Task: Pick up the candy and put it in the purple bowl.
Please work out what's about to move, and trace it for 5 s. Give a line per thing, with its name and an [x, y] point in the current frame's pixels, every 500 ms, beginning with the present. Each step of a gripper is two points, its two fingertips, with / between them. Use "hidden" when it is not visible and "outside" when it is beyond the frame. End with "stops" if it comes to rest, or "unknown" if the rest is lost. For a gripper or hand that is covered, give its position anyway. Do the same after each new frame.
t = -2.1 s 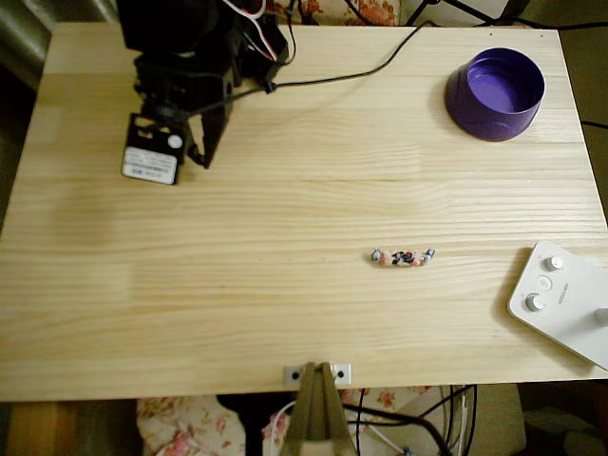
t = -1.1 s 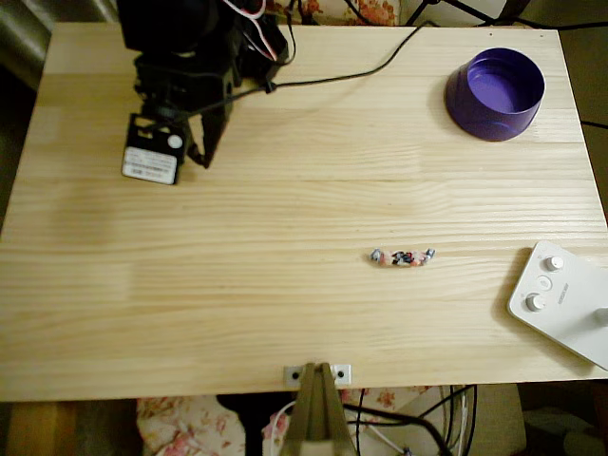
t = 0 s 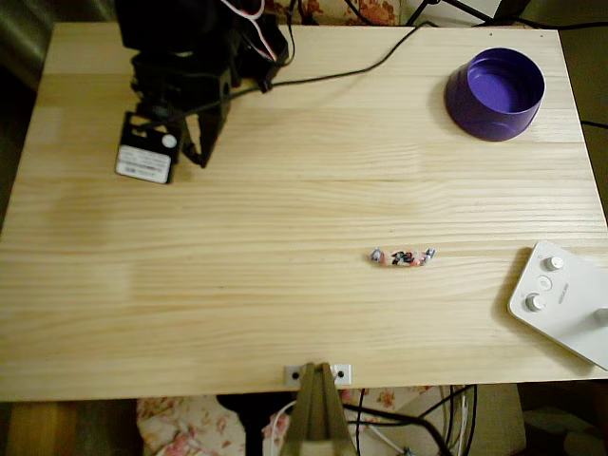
gripper: [202, 167]/[202, 167] [202, 167]/[202, 167] [204, 166]/[204, 166] [248, 160]/[248, 160] [329, 170]/[329, 170] [374, 216]/[374, 216] [406, 225]/[406, 225] [419, 233]/[419, 235] [410, 238]/[408, 246] [401, 243]/[395, 274] [391, 236]/[383, 274]

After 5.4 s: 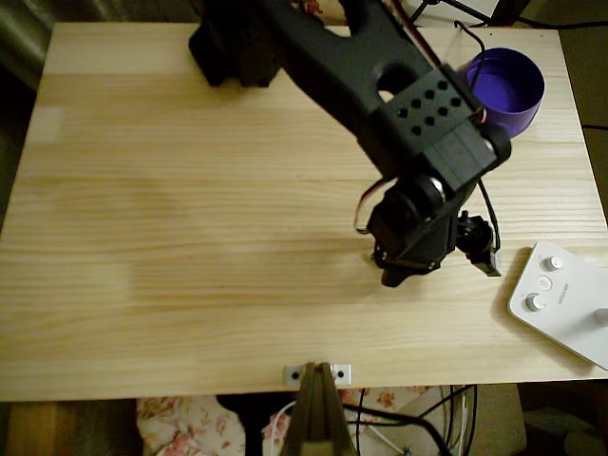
wrapped candy: [403, 257] hidden hidden hidden hidden [437, 183] [485, 72] [529, 10] [554, 13] [557, 17] [503, 93]
gripper: [392, 243]/[383, 280] [394, 253]/[384, 286] [393, 253]/[386, 277] [394, 249]/[390, 260] [394, 246]/[388, 256] [422, 180]/[416, 191] [483, 56]/[482, 68] [522, 6]/[524, 18] [557, 3]/[560, 14] [560, 6]/[564, 17] [552, 11]/[557, 31]

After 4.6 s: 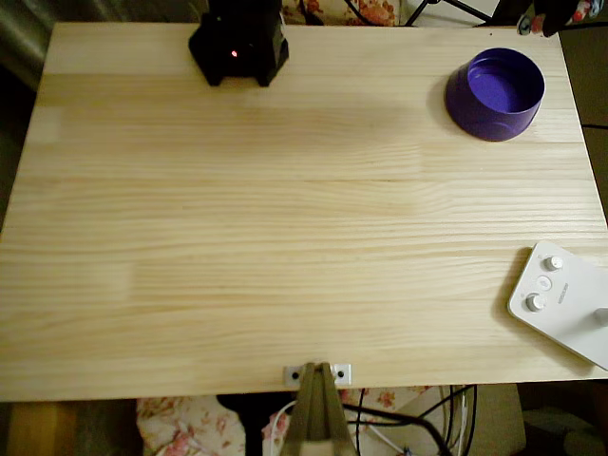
wrapped candy: [557, 18] [489, 112] [486, 137] [484, 158] [484, 158] [484, 158] [484, 158] [484, 158] [484, 157] [483, 156] [513, 122]
gripper: [557, 10]/[560, 22] [550, 12]/[555, 33] [550, 15]/[555, 36] [540, 43]/[542, 65] [513, 48]/[515, 70] [483, 114]/[483, 134] [494, 135]/[496, 154] [474, 146]/[475, 165] [471, 151]/[472, 172] [472, 150]/[472, 160] [504, 133]/[502, 145]

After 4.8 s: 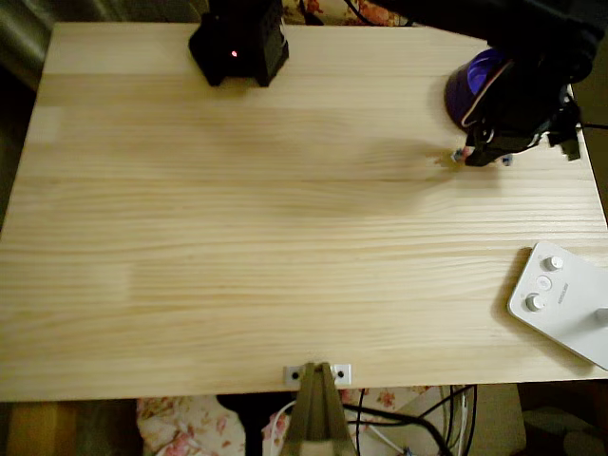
wrapped candy: [483, 157] [558, 70] hidden [561, 3] [523, 51] [503, 88] stops
gripper: [472, 149]/[471, 159] [545, 63]/[544, 76] outside outside/[561, 10] outside/[562, 13] [551, 10]/[554, 30] [535, 25]/[535, 25] [484, 49]/[484, 49] [438, 84]/[438, 84] [324, 120]/[324, 120] [220, 147]/[219, 147]

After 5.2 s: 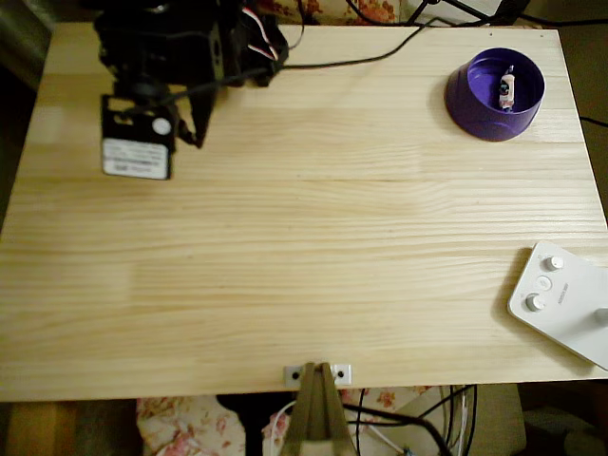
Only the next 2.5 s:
gripper: [197, 148]/[197, 148] [184, 150]/[184, 150] [190, 151]/[190, 151] stops

